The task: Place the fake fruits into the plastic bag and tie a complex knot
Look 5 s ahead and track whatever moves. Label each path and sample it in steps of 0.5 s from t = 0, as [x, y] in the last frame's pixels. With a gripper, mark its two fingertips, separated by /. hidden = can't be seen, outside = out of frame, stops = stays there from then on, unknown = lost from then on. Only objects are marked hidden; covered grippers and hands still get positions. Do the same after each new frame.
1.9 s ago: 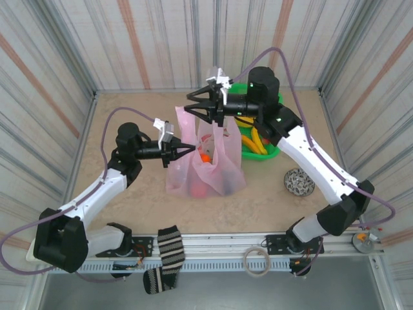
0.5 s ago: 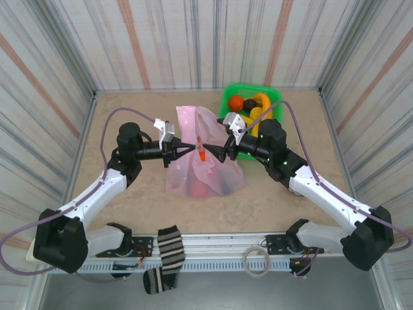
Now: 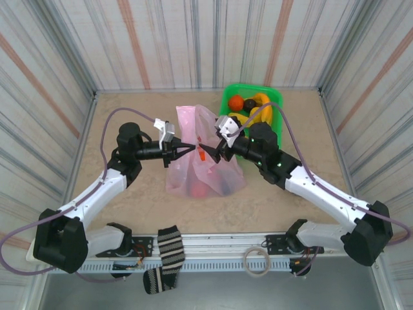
robot's left gripper: [195, 147]/[195, 147] [190, 142]/[190, 142] [167, 129]/[174, 142] [195, 141]/[197, 167] [208, 113]/[214, 134] [219, 123]/[220, 129] [219, 129]/[219, 129] [217, 128]/[217, 129] [215, 125]/[215, 127] [161, 111]/[171, 134] [151, 127]/[164, 138]
robot's right gripper: [200, 144]/[216, 122] [211, 130]/[211, 130] [220, 132]/[220, 132] [223, 134]/[223, 134] [228, 142]/[228, 142] [225, 144]/[225, 144] [221, 139]/[225, 119] [209, 144]/[209, 141] [213, 152]/[213, 152] [219, 145]/[219, 145] [219, 144]/[219, 144]

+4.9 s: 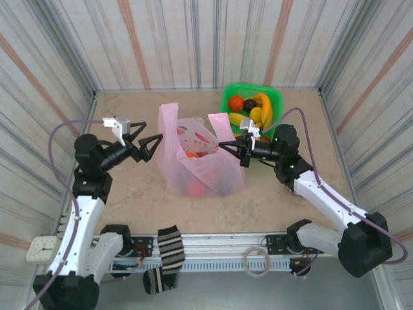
pink plastic bag: [199, 158] [203, 160] [204, 160] [205, 160] [207, 161] [208, 161] [211, 165] [209, 168] stops
robot's left gripper: [146, 124]/[161, 136] [166, 127]/[176, 142] [175, 129]/[184, 149] [182, 138]/[184, 142] [172, 142]/[172, 142] [175, 146]/[175, 146] [187, 157]/[187, 157] [201, 158]/[201, 158] [206, 159]/[206, 159] [204, 157]/[204, 157] [199, 155]/[199, 155]
robot's right gripper: [219, 144]/[219, 144] [219, 144]/[219, 144] [220, 144]/[220, 144] [223, 142]/[223, 142] [240, 135]/[240, 135] [242, 140]/[242, 140] [235, 138]/[235, 138] [222, 144]/[222, 144] [220, 154]/[221, 147] [220, 161]/[221, 145] [214, 158]/[215, 141]

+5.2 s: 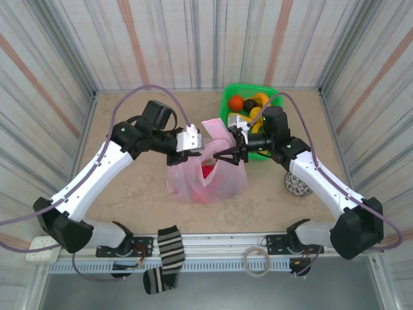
robot's left gripper: [200, 155]/[200, 155] [203, 152]/[203, 152] [204, 151]/[204, 151] [202, 144]/[203, 151] [181, 107]/[188, 118] [209, 104]/[213, 114] [218, 119]/[215, 134] [218, 127]/[214, 144] [216, 133]/[214, 150] [215, 139]/[213, 154] [213, 140]/[212, 156]
robot's right gripper: [214, 156]/[215, 139] [216, 156]/[218, 139] [216, 150]/[217, 139] [216, 144]/[216, 144] [214, 145]/[214, 145] [213, 147]/[213, 147] [214, 147]/[214, 147] [214, 145]/[214, 145] stops

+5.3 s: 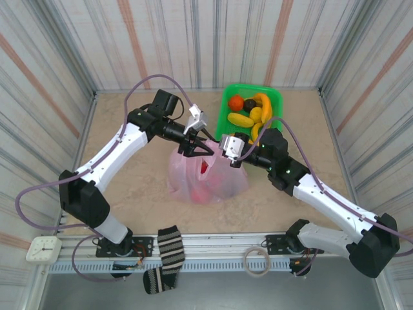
robot's left gripper: [214, 142]/[212, 153] [214, 147]/[213, 150] [212, 149]/[212, 149] [210, 148]/[210, 148] [211, 148]/[211, 148] [210, 147]/[210, 148] [204, 141]/[204, 155] [198, 144]/[198, 145] [197, 146]/[197, 146] [198, 145]/[199, 146] [188, 128]/[190, 137]
robot's right gripper: [212, 143]/[212, 143] [214, 141]/[214, 141] [218, 146]/[220, 140] [225, 158]/[233, 133] [213, 154]/[217, 137] [212, 149]/[213, 146] [213, 146]/[213, 146] [215, 145]/[215, 145] [217, 140]/[217, 140] [215, 136]/[215, 136] [214, 134]/[214, 134]

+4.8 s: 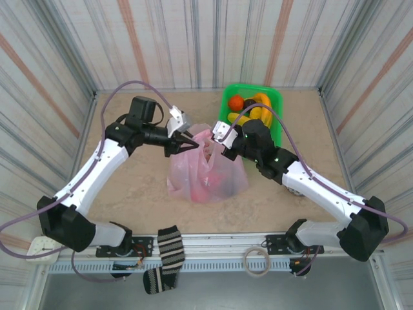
robot's left gripper: [196, 141]/[197, 146] [184, 113]/[188, 124] [199, 124]/[201, 135] [202, 128]/[202, 142] [205, 133]/[205, 141] [206, 137]/[206, 137] stops
robot's right gripper: [214, 135]/[214, 135] [214, 134]/[214, 134] [214, 134]/[214, 134] [214, 134]/[214, 134] [212, 136]/[212, 136] [213, 136]/[213, 136] [217, 140]/[221, 134] [235, 143]/[245, 129] [225, 174]/[229, 166] [222, 154]/[226, 149] [223, 147]/[227, 143]

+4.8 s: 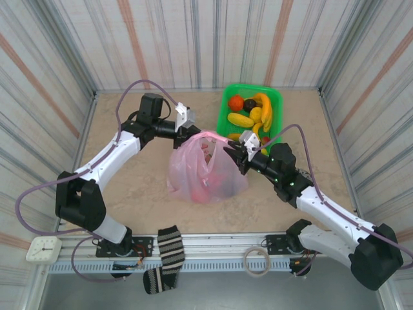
robot's left gripper: [205, 136]/[205, 136] [205, 136]/[205, 137] [205, 137]/[205, 137] [205, 137]/[205, 137] [199, 131]/[199, 131] [188, 132]/[188, 132] [173, 135]/[173, 135] [161, 143]/[161, 143] [152, 152]/[152, 152] [154, 153]/[154, 153] [151, 152]/[153, 152]
robot's right gripper: [224, 148]/[228, 143] [222, 143]/[226, 138] [222, 142]/[224, 140] [222, 139]/[222, 139] [228, 147]/[228, 147] [239, 150]/[239, 150] [245, 149]/[245, 149] [250, 149]/[250, 149] [255, 156]/[255, 156] [257, 159]/[257, 159] [260, 157]/[260, 157]

